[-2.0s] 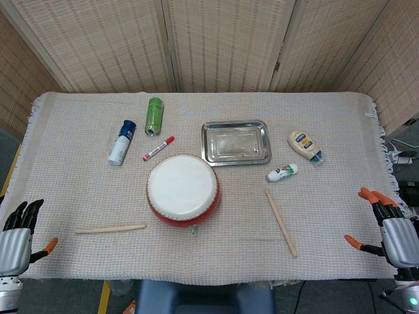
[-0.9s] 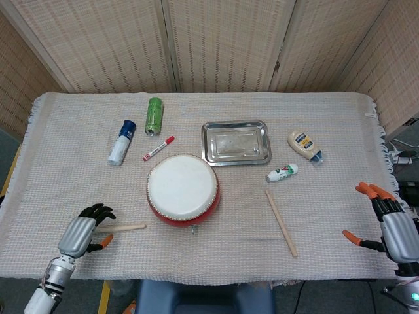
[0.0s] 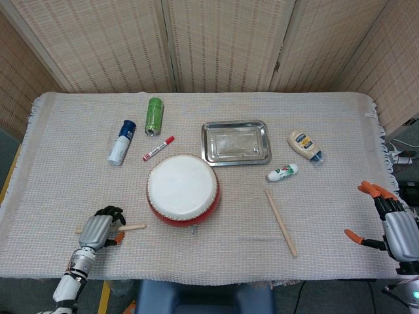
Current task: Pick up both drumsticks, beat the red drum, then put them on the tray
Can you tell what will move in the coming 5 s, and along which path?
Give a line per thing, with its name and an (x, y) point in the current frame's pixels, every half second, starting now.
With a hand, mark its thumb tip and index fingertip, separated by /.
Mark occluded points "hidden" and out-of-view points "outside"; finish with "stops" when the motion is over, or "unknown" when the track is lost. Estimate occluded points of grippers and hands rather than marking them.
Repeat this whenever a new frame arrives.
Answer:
wooden drumstick: (110, 229) (109, 230) (109, 220) (96, 209) (84, 210) (87, 214) (91, 217) (93, 219) (94, 220) (96, 222) (98, 226)
left robot hand: (123, 233)/(124, 224) (123, 233)/(123, 225) (116, 220)/(117, 214) (92, 203)/(100, 200) (82, 197)/(87, 187) (95, 206)/(98, 216) (109, 215)/(100, 218) (117, 221)/(105, 223) (121, 225)/(109, 226) (122, 225)/(109, 229) (114, 222)/(104, 231)

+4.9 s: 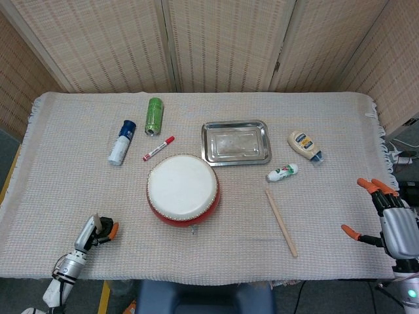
wooden drumstick: (99, 226) (94, 225) (90, 227) (91, 230) (90, 229) (88, 228) (84, 229) (82, 229) stops
wooden drumstick: (282, 223) (282, 223) (282, 223) (282, 223) (274, 226) (268, 230) (268, 230) (268, 230) (266, 217) (264, 203) (271, 193)
left robot hand: (117, 223)/(107, 232) (100, 218)/(92, 231) (88, 215)/(81, 231) (89, 217)/(82, 233) (88, 217)/(82, 233) (86, 217)/(80, 233) (83, 219)/(77, 235) (81, 219)/(75, 235) stops
right robot hand: (342, 226)/(358, 181) (318, 227)/(329, 194) (285, 218)/(296, 199) (272, 218)/(283, 200) (253, 228)/(262, 210) (239, 240)/(245, 223) (247, 232)/(248, 220) (249, 232)/(250, 223) (250, 221)/(250, 214) (254, 202)/(254, 195) (268, 189)/(261, 184)

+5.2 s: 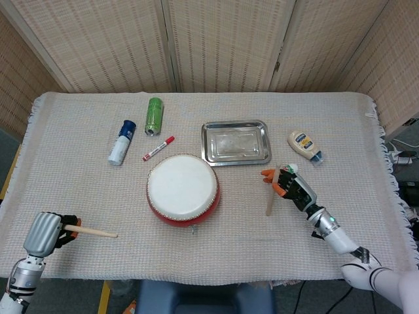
wooden drumstick: (80, 230) (80, 230) (81, 230) (81, 231) (81, 231) (80, 231) (80, 230) (89, 226) (107, 212) (127, 191) (140, 183)
wooden drumstick: (273, 190) (278, 192) (280, 194) (280, 196) (282, 197) (282, 195) (278, 197) (276, 198) (268, 187) (243, 167) (231, 160)
left robot hand: (79, 219)/(73, 235) (79, 220)/(73, 235) (80, 220)/(74, 236) (80, 220)/(74, 236) (80, 221)/(74, 237) (79, 221)/(73, 237) (79, 220)/(73, 236) (87, 216)/(80, 231) (104, 202)/(96, 216) (122, 182)/(115, 196) (133, 176)/(127, 189)
right robot hand: (274, 184)/(264, 180) (276, 192)/(263, 194) (274, 202)/(263, 204) (269, 206)/(263, 209) (266, 210)/(264, 215) (267, 207)/(267, 216) (268, 202)/(269, 213) (267, 202)/(272, 210) (260, 194)/(268, 197) (236, 175)/(244, 179) (225, 168)/(233, 173)

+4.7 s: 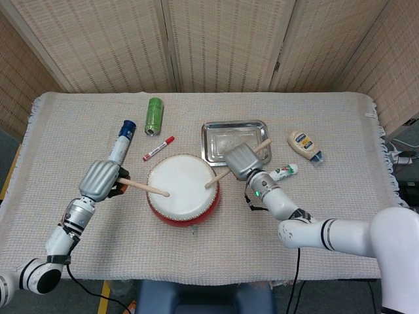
wooden drumstick: (133, 184) (144, 183) (137, 180) (141, 181) (143, 184) (136, 178) (142, 181) (141, 179) (140, 179) (143, 182) (136, 181)
wooden drumstick: (238, 164) (227, 158) (231, 163) (229, 160) (225, 159) (229, 163) (227, 157) (228, 161) (231, 162) (228, 160) (227, 161)
left robot hand: (128, 176)/(122, 190) (137, 176)/(130, 188) (131, 173)/(126, 187) (133, 174)/(128, 187) (136, 177)/(130, 190) (130, 172)/(125, 185) (134, 174)/(128, 187) (135, 173)/(130, 186) (134, 172)/(129, 186) (136, 175)/(130, 189) (129, 175)/(123, 188)
right robot hand: (232, 172)/(240, 176) (221, 166)/(228, 171) (225, 170)/(233, 175) (222, 168)/(231, 173) (219, 167)/(227, 172) (223, 170)/(231, 175) (221, 165)/(229, 170) (222, 169)/(231, 173) (225, 169)/(233, 174) (222, 167)/(230, 173) (221, 168)/(229, 173)

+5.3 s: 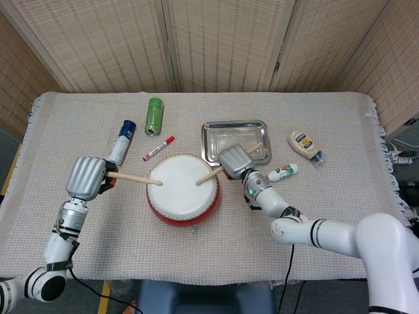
wooden drumstick: (123, 177) (111, 180) (102, 183) (98, 184) (99, 183) (111, 184) (133, 182) (149, 178) (159, 175) (160, 173) (162, 173)
wooden drumstick: (230, 164) (242, 150) (251, 141) (241, 148) (240, 151) (240, 144) (240, 148) (240, 155) stops
left robot hand: (117, 169)/(111, 184) (106, 173)/(101, 188) (97, 176)/(92, 191) (93, 178)/(89, 192) (95, 177)/(90, 192) (106, 176)/(101, 191) (126, 175)/(120, 189) (142, 171)/(137, 185) (154, 169)/(148, 183) (158, 168)/(154, 181) (160, 168)/(156, 181)
right robot hand: (224, 171)/(232, 176) (235, 155)/(242, 161) (244, 147)/(249, 150) (236, 156)/(234, 145) (235, 158)/(229, 133) (232, 154)/(223, 125) (225, 171)/(209, 134) (219, 191)/(200, 149) (196, 195)/(178, 156) (185, 194)/(172, 164) (180, 192)/(174, 171)

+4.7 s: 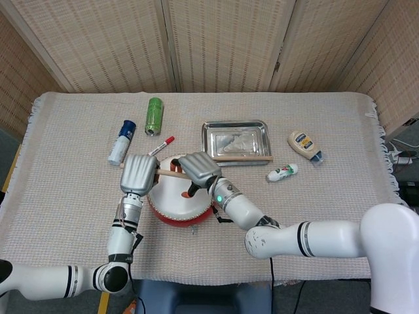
wooden drumstick: (160, 172) (164, 174) (166, 175) (166, 174) (168, 174) (179, 171) (216, 150) (239, 138) (246, 142) (244, 151) (242, 146)
left robot hand: (158, 167)/(155, 181) (161, 168)/(157, 182) (164, 170)/(159, 183) (166, 174)/(166, 169) (167, 180)/(172, 144) (157, 179)/(160, 138) (136, 175)/(133, 134) (121, 175)/(116, 134) (114, 177)/(108, 136) (110, 178)/(104, 137) (109, 178)/(102, 137)
right robot hand: (183, 194)/(172, 169) (179, 190)/(175, 173) (175, 186)/(177, 175) (174, 184)/(178, 174) (176, 183)/(179, 174) (187, 179)/(190, 171) (220, 162)/(224, 153) (246, 151)/(248, 142) (254, 152)/(253, 144) (255, 156)/(251, 147) (255, 155)/(246, 135)

